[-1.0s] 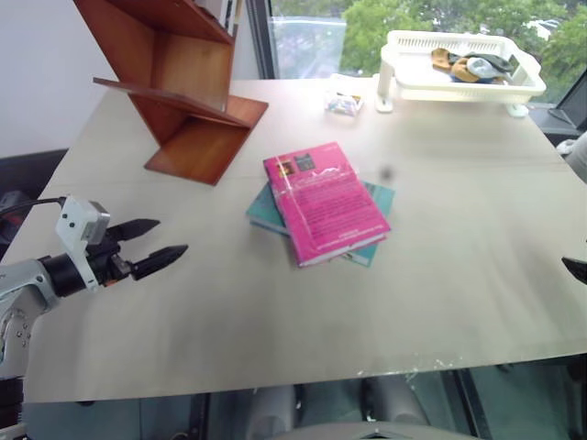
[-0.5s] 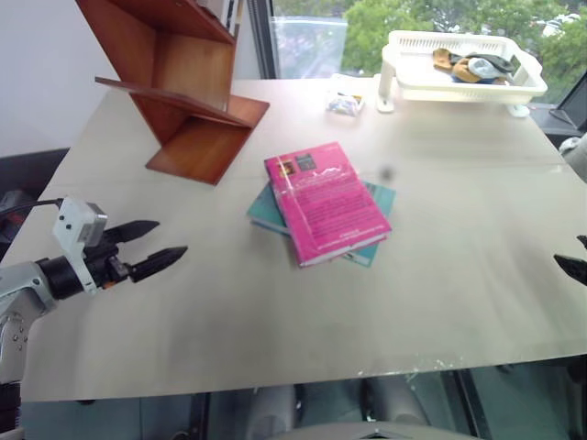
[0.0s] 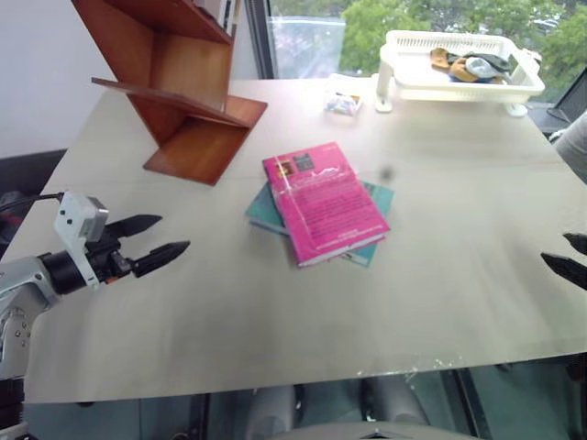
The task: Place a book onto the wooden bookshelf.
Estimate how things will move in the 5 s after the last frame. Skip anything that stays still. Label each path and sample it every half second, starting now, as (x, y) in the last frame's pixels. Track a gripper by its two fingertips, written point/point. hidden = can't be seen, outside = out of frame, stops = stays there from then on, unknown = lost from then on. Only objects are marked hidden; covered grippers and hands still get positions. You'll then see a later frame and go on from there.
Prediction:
pink book: (323, 202) (323, 202) (310, 208) (290, 218) (283, 221) (283, 221) (264, 228) (249, 233) (249, 233) (251, 232) (258, 229)
teal book: (323, 209) (323, 209) (311, 214) (293, 223) (288, 227) (288, 227) (288, 227) (288, 227) (288, 227) (292, 227) (297, 226)
left gripper: (162, 217)/(190, 242) (182, 192)/(206, 225) (183, 193)/(205, 227) (177, 199)/(198, 235) (173, 206)/(195, 239) (172, 215)/(193, 248) (172, 217)/(193, 249) (172, 217)/(194, 248) (183, 236)/(198, 250) (207, 249)/(215, 245) (225, 251)/(233, 244)
right gripper: (540, 254)/(562, 235) (431, 191)/(457, 182) (378, 196)/(401, 186) (344, 228)/(362, 209) (363, 235)/(372, 216) (337, 182)/(356, 163) (309, 221)/(324, 193) (287, 250)/(298, 217) (357, 235)/(364, 197) (430, 241)/(435, 192) (464, 255)/(466, 196)

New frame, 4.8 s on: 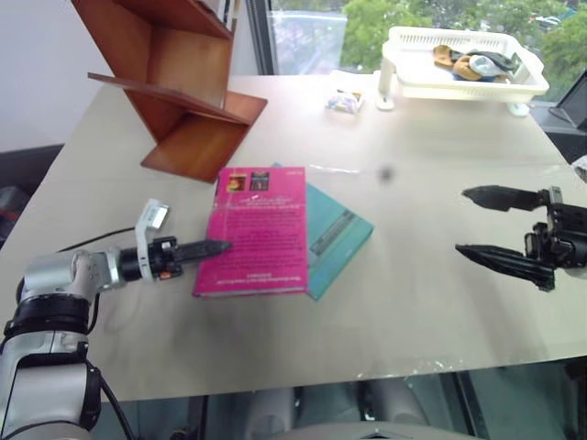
pink book: (256, 230) (260, 226) (263, 90) (235, 26) (194, 27) (171, 60) (172, 76) (172, 76) (172, 76) (172, 76) (167, 74)
left gripper: (223, 252)/(232, 244) (227, 249)/(234, 244) (219, 109)/(227, 108) (197, 30)/(201, 36) (168, 15)/(167, 30) (151, 43)/(147, 66) (138, 35)/(131, 81) (78, 9)/(104, 73) (198, 92)/(224, 131) (271, 117)/(301, 138) (263, 104)/(298, 114)
right gripper: (455, 247)/(461, 192) (478, 268)/(472, 202) (512, 222)/(508, 165) (528, 202)/(527, 148) (533, 197)/(534, 144) (537, 197)/(541, 144) (541, 197)/(547, 143) (541, 192)/(547, 137) (542, 192)/(546, 137) (556, 192)/(555, 138) (564, 190)/(560, 138)

